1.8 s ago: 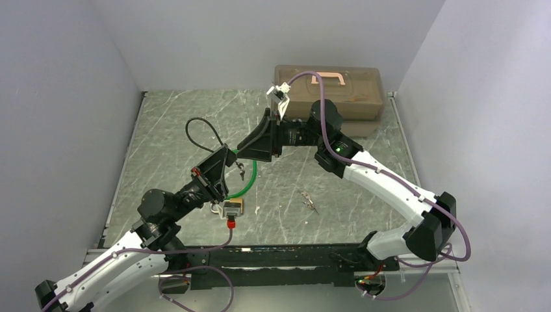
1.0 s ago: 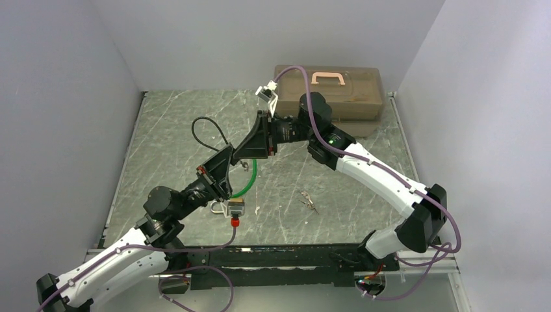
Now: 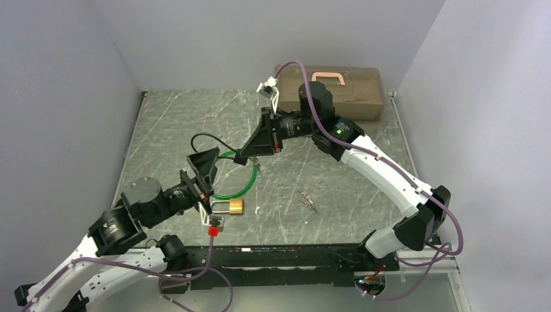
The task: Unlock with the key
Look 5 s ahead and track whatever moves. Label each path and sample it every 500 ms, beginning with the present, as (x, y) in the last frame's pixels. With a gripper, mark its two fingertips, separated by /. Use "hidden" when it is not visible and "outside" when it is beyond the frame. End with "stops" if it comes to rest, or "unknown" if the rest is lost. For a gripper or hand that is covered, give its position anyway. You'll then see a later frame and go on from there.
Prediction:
small black cable lock: (219, 149) (215, 161) (214, 168) hidden (214, 168) stops
small silver keys on a ring: (254, 161) hidden hidden hidden (252, 186) (252, 182) (251, 176) (249, 175) (248, 175) (249, 177) (249, 182)
robot's left gripper: (220, 150)/(218, 168) (222, 149)/(226, 184) (233, 159)/(232, 193) (237, 167)/(236, 185) (237, 178)/(237, 190) (243, 183)/(244, 195) (242, 173)/(243, 185) (239, 169)/(242, 180) (238, 172)/(241, 183) stops
robot's right gripper: (241, 153)/(241, 151) (232, 162)/(233, 159) (232, 171)/(233, 168) (234, 176)/(235, 172) (233, 180)/(234, 176) (238, 162)/(240, 150) (260, 157)/(261, 147) (254, 159)/(254, 152) (247, 170)/(247, 166) (248, 171)/(248, 171) (249, 172)/(249, 172)

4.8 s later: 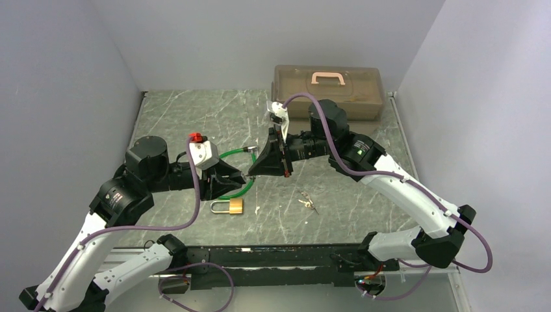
small black cable lock: (211, 170) (210, 173) (209, 173) (210, 172) (202, 200) (187, 228) (180, 233) stops
small silver keys on a ring: (250, 178) (249, 189) (251, 191) hidden (246, 220) (249, 216) (251, 214) (251, 214) hidden hidden hidden
robot's left gripper: (239, 173)/(241, 184) (239, 175)/(241, 186) (242, 171)/(244, 182) (243, 170)/(244, 181) (238, 161)/(238, 163) (235, 170)/(235, 170) (206, 197)/(207, 205) (202, 204)/(204, 217) (194, 187)/(203, 208) (190, 187)/(200, 205) (190, 186)/(201, 204)
robot's right gripper: (249, 171)/(249, 171) (247, 180)/(247, 180) (248, 185)/(248, 185) (250, 184)/(250, 166) (240, 190)/(242, 165) (241, 188)/(246, 165) (255, 191)/(265, 169) (254, 224)/(264, 205) (245, 215)/(254, 196) (247, 223)/(252, 205) (247, 220)/(249, 214)

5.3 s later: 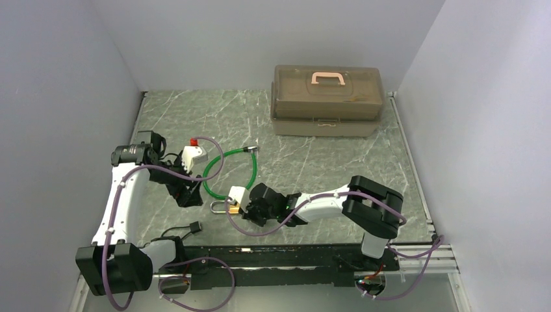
small silver keys on a ring: hidden (253, 219) (253, 220) hidden hidden hidden hidden (248, 220) (240, 212) (231, 203) (226, 197)
robot's left gripper: (192, 185)/(202, 203) (200, 181)/(208, 200) (211, 185)/(214, 212) (211, 189)/(215, 213) (209, 189)/(214, 214) (208, 191)/(213, 216) (208, 191)/(213, 217) (210, 193)/(214, 218) (219, 191)/(221, 216) (227, 185)/(227, 215) (229, 195)/(226, 216)
robot's right gripper: (247, 218)/(247, 217) (249, 210)/(249, 210) (249, 196)/(250, 192) (255, 223)/(261, 215) (245, 221)/(249, 216) (251, 223)/(256, 216) (253, 221)/(253, 221) (246, 214)/(246, 214) (238, 204)/(238, 204) (227, 197)/(227, 197) (224, 193)/(224, 193)

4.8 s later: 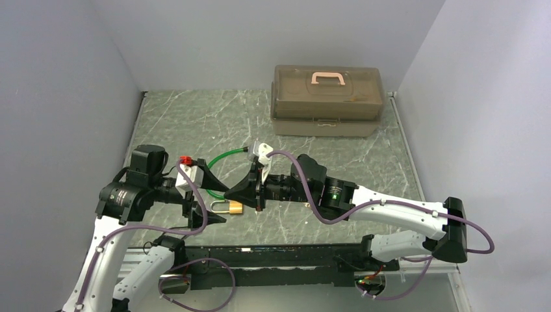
robot's left gripper: (229, 191)/(226, 219) (229, 197)/(227, 210) (228, 200)/(228, 200) (226, 199)/(226, 199) (225, 200)/(225, 200) (222, 202)/(222, 202) (221, 203)/(221, 203) (221, 203)/(221, 203) (222, 201)/(222, 203) (219, 190)/(219, 210) (221, 194)/(221, 205)
robot's right gripper: (224, 195)/(224, 195) (224, 192)/(224, 192) (223, 191)/(223, 191) (232, 193)/(232, 193) (233, 200)/(235, 192) (221, 204)/(222, 189) (226, 206)/(227, 195) (224, 203)/(224, 200) (226, 201)/(226, 201) (236, 203)/(236, 203) (231, 200)/(231, 200)

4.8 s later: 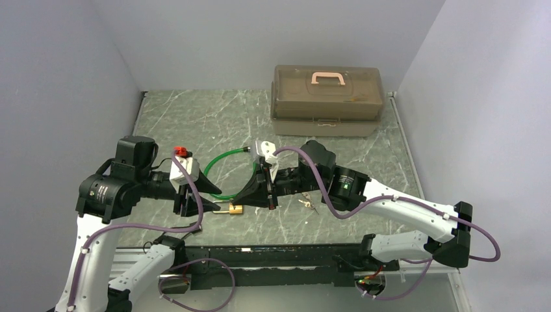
small black cable lock: (180, 233) (180, 233) (180, 233) (180, 233) (180, 233) (180, 233) (180, 233) (180, 233) (180, 233) (180, 232) (177, 221)
small silver keys on a ring: (231, 203) (228, 202) (226, 201) (226, 200) (224, 199) (223, 199) (222, 199) (237, 197) (254, 196) (262, 194) (263, 191)
robot's left gripper: (221, 192)/(221, 207) (222, 199)/(221, 203) (222, 199)/(222, 202) (222, 200)/(222, 200) (219, 198)/(219, 198) (218, 199)/(218, 199) (218, 199)/(218, 199) (217, 185)/(217, 212) (200, 211)/(203, 233) (192, 215)/(195, 233) (194, 218)/(195, 222)
robot's right gripper: (232, 201)/(232, 201) (230, 199)/(230, 199) (229, 201)/(229, 201) (229, 203)/(229, 199) (232, 195)/(231, 185) (224, 198)/(223, 194) (224, 197)/(224, 197) (232, 193)/(232, 193) (258, 196)/(258, 196) (262, 189)/(262, 189) (264, 186)/(264, 186)

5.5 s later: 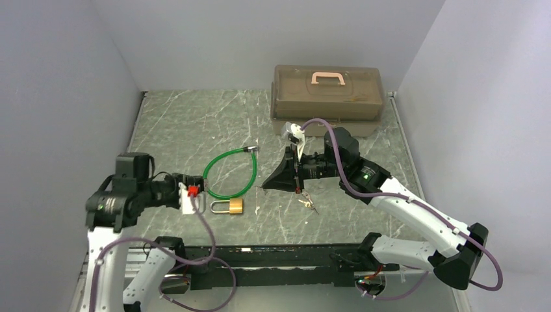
small black cable lock: (179, 181) (200, 174) (202, 172) (224, 198) (232, 219) (230, 230) (227, 233) stops
small silver keys on a ring: (262, 189) (253, 182) (251, 181) (260, 186) (260, 200) hidden hidden hidden hidden hidden hidden
robot's left gripper: (202, 181)/(202, 190) (208, 177)/(209, 186) (209, 174)/(210, 183) (234, 179)/(232, 188) (248, 216)/(244, 221) (248, 224)/(245, 228) (247, 226)/(244, 231) stops
robot's right gripper: (263, 185)/(263, 185) (255, 178)/(255, 178) (254, 178)/(254, 178) (261, 183)/(261, 183) (270, 197)/(270, 197) (270, 215)/(270, 215) (264, 218)/(264, 218) (260, 217)/(260, 217) stops

